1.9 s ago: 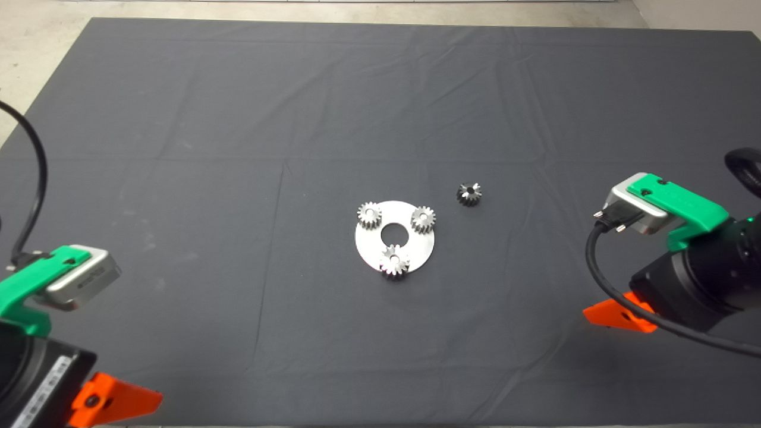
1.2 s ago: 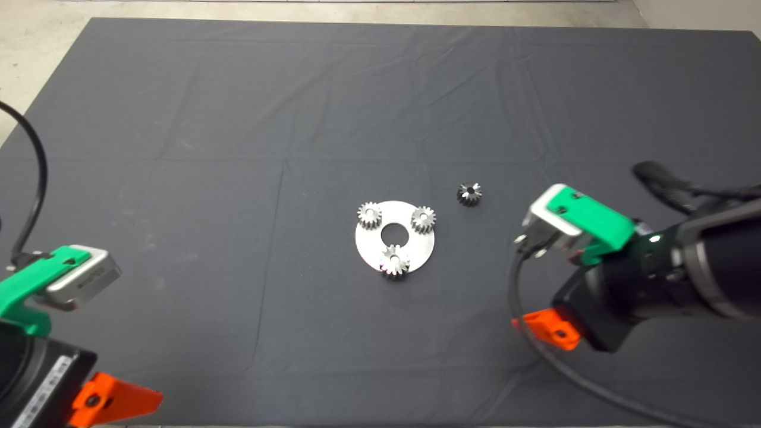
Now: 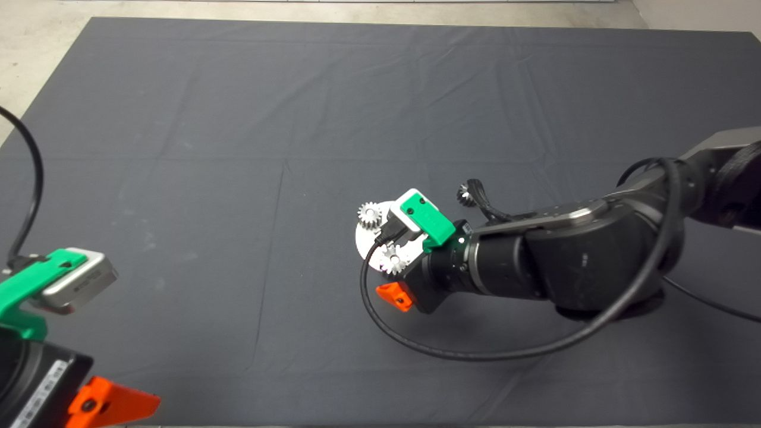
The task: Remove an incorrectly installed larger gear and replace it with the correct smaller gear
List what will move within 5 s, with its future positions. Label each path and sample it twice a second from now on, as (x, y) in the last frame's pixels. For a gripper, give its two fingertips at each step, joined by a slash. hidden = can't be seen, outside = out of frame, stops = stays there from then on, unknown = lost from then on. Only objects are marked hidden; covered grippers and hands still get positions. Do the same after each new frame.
robot's right gripper: (385, 289)/(428, 249) (380, 271)/(423, 237) (378, 278)/(421, 246) (371, 277)/(412, 246) (367, 277)/(406, 246) (370, 277)/(403, 251) (370, 277)/(400, 253) (374, 274)/(401, 253) (378, 271)/(401, 254) stops

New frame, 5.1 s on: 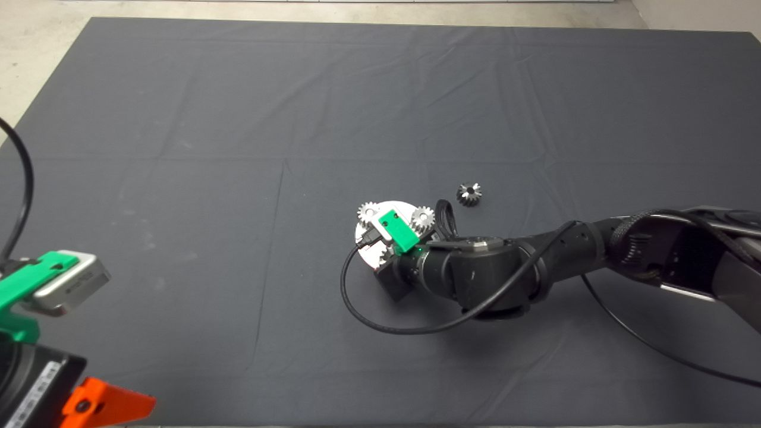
large metal gear: (395, 262) (394, 258) (399, 252) (431, 246) (479, 247) (490, 257) (501, 268) (510, 275) stops
robot's right gripper: (380, 270)/(401, 254) (381, 270)/(401, 254) (379, 267)/(399, 250) (424, 258)/(445, 242) (466, 259)/(488, 248) (485, 273)/(508, 263) (497, 275)/(520, 267) (499, 276)/(525, 266) (498, 262)/(528, 251) (486, 221)/(522, 207) (475, 213)/(516, 197)

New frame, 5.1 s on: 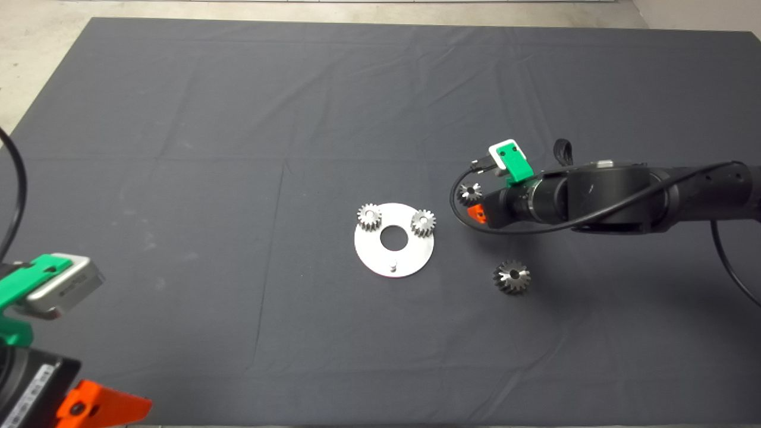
robot's right gripper: (474, 211)/(516, 196) (477, 203)/(522, 189) (462, 203)/(508, 188) (457, 200)/(502, 188) (458, 197)/(503, 186) (452, 192)/(497, 182) (450, 194)/(494, 186) (452, 193)/(491, 186) (454, 190)/(489, 184) (454, 189)/(485, 184) (451, 191)/(480, 186)

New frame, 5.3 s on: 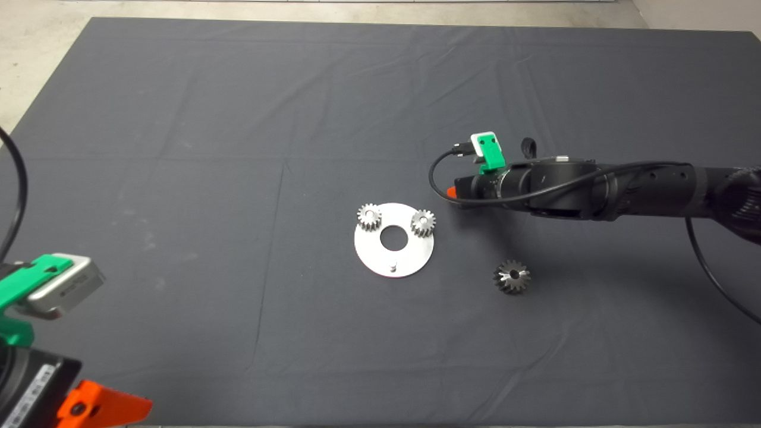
robot's right gripper: (452, 192)/(479, 188) (455, 196)/(477, 192) (458, 195)/(476, 192) (458, 195)/(476, 192) (457, 202)/(475, 198) (460, 178)/(480, 172) (409, 208)/(429, 201) (390, 227)/(410, 218) (374, 243)/(394, 232) (370, 263)/(389, 250) (373, 262)/(391, 248)

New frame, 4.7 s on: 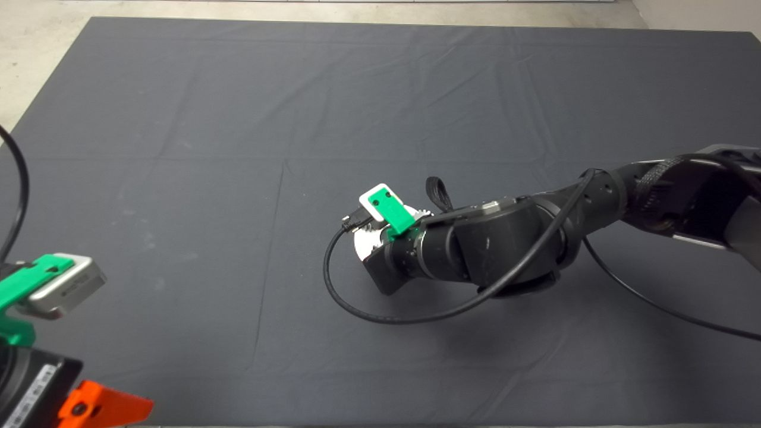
robot's right gripper: (371, 263)/(389, 249) (373, 261)/(391, 247) (376, 263)/(393, 249) (385, 257)/(402, 244) (387, 261)/(404, 249) (386, 261)/(403, 248) (379, 265)/(396, 253) stops

